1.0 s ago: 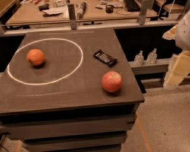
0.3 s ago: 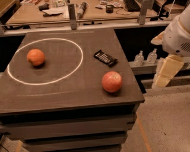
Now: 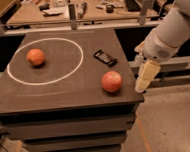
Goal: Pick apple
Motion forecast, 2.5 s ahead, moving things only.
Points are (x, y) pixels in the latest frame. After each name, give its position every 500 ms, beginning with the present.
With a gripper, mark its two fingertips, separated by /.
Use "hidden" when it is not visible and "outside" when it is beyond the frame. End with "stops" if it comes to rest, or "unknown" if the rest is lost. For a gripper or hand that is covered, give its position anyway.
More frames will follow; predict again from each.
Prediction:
red apple: (112, 82) (112, 82) (112, 82) (112, 82) (112, 82) (117, 73)
robot gripper: (139, 91)/(135, 50) (127, 93)/(122, 54) (121, 95)/(115, 58) (116, 97)/(108, 64) (112, 94)/(106, 74) (116, 85)/(110, 64)

